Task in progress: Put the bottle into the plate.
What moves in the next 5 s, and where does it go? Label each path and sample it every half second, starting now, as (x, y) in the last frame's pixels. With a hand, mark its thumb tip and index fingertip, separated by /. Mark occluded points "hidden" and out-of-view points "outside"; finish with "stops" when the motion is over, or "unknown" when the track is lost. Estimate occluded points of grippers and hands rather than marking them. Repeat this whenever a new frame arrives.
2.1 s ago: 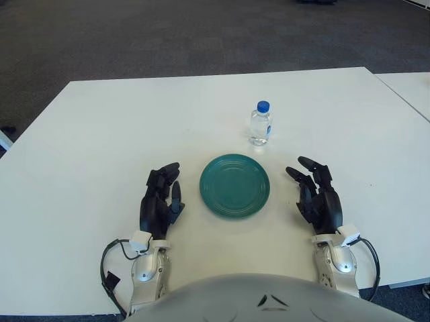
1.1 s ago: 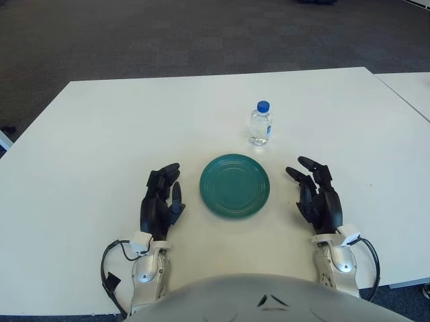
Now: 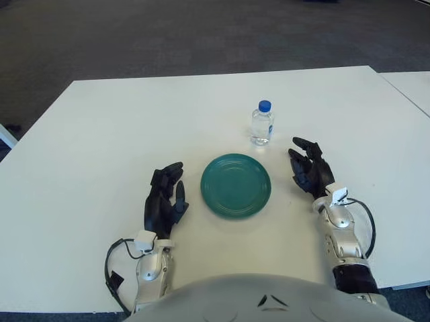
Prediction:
clear water bottle with blue cap: (261, 125) (261, 125) (261, 125) (259, 125) (256, 124) (253, 123) (251, 123) (247, 123) (242, 123) (236, 122) (232, 123)
hand on the left: (181, 181)/(182, 163) (182, 181)/(183, 163) (186, 181)/(187, 163) (190, 182)/(191, 164) (192, 184)/(194, 166) stops
hand on the right: (292, 159)/(293, 139) (276, 154)/(283, 125) (269, 149)/(276, 118) (265, 150)/(271, 119) (261, 151)/(267, 121) (255, 146)/(264, 120) (250, 139)/(263, 116) (247, 138)/(259, 116) (242, 138)/(255, 115) (235, 136)/(248, 114) (227, 131)/(242, 110)

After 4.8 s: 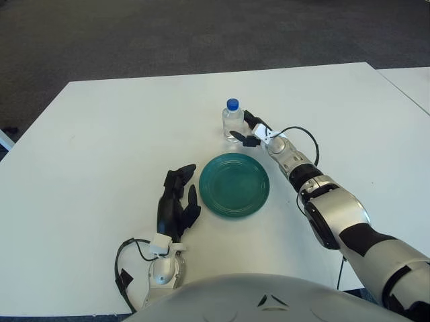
clear water bottle with blue cap: (233, 122) (229, 124) (230, 125) (232, 126) (235, 128) (236, 130) (233, 132) (231, 134) (228, 135) (224, 134) (217, 133)
hand on the right: (230, 131)/(245, 111) (222, 129)/(237, 108) (221, 129)/(236, 107) (225, 130)/(239, 108) (231, 131)/(240, 109) (236, 129)/(239, 107) (235, 133)/(237, 109) (235, 137)/(236, 112) (234, 139)/(234, 115) (231, 140)/(230, 119) (232, 148)/(226, 119)

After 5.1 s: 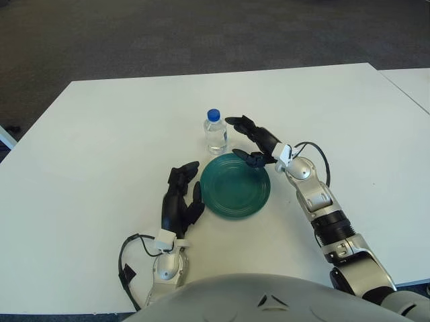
clear water bottle with blue cap: (216, 133) (216, 133) (216, 133) (216, 133) (216, 133) (216, 133) (216, 133) (210, 134) (206, 136) (202, 138) (200, 138)
hand on the left: (198, 182)/(198, 162) (198, 180)/(198, 161) (198, 179)/(198, 159) (198, 177)/(198, 158) (199, 177)/(198, 157) (199, 176)/(198, 157) (198, 176)/(197, 157) (197, 176)/(195, 156) (199, 175)/(197, 154) stops
hand on the right: (232, 150)/(226, 119) (232, 154)/(226, 118) (232, 156)/(225, 120) (232, 155)/(226, 119) (232, 147)/(228, 114) (232, 145)/(229, 114) (227, 147)/(224, 116) (217, 150)/(218, 119) (211, 152)/(214, 121) (207, 154)/(212, 123) (204, 154)/(210, 125)

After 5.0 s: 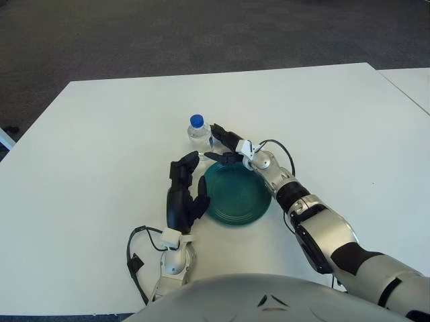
hand on the left: (203, 176)/(198, 152) (202, 176)/(197, 152) (201, 174)/(193, 152) (199, 173)/(187, 152) (200, 174)/(184, 154) (200, 174)/(183, 154) (201, 174)/(182, 154) (200, 174)/(177, 154) (193, 173)/(169, 153) (187, 172)/(160, 153) (186, 166)/(161, 149)
hand on the right: (204, 154)/(210, 125) (203, 155)/(208, 127) (205, 154)/(208, 127) (206, 152)/(208, 127) (210, 149)/(208, 125) (226, 130)/(223, 111) (236, 122)/(233, 101) (256, 121)/(253, 102) (287, 122)/(281, 105) (318, 122)/(309, 109) (303, 140)/(295, 121)

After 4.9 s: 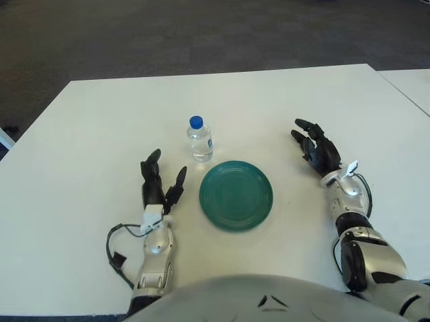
clear water bottle with blue cap: (199, 140) (199, 140) (199, 140) (199, 140) (199, 140) (199, 140) (199, 140) (199, 139) (202, 138) (206, 136) (215, 134)
hand on the left: (185, 167)/(159, 150) (190, 164)/(167, 146) (193, 163)/(171, 146) (193, 162)/(171, 145) (193, 151)/(169, 132) (201, 156)/(175, 133) (206, 145)/(180, 123) (209, 144)/(185, 124) (214, 143)/(190, 124) (220, 140)/(197, 121) (228, 137)/(207, 120)
hand on the right: (304, 140)/(296, 121) (299, 144)/(292, 123) (300, 142)/(294, 122) (300, 139)/(294, 119) (298, 138)/(293, 118) (295, 138)/(290, 119) (288, 137)/(283, 118) (283, 137)/(278, 117) (280, 138)/(275, 118) stops

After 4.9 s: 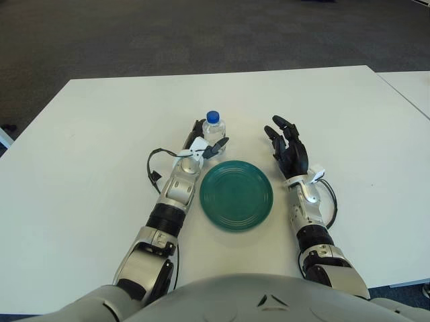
clear water bottle with blue cap: (214, 134) (218, 133) (220, 135) (223, 137) (225, 138) (227, 142) (229, 147) (229, 163) (230, 176) (230, 181) (233, 181)
hand on the left: (228, 138)/(206, 119) (230, 134)/(211, 121) (232, 136)/(216, 120) (234, 137)/(220, 119) (237, 139)/(224, 117) (240, 145)/(227, 119) (243, 152)/(234, 125) (242, 168)/(237, 142) (243, 183)/(239, 157) (243, 188)/(237, 162) (245, 188)/(238, 162)

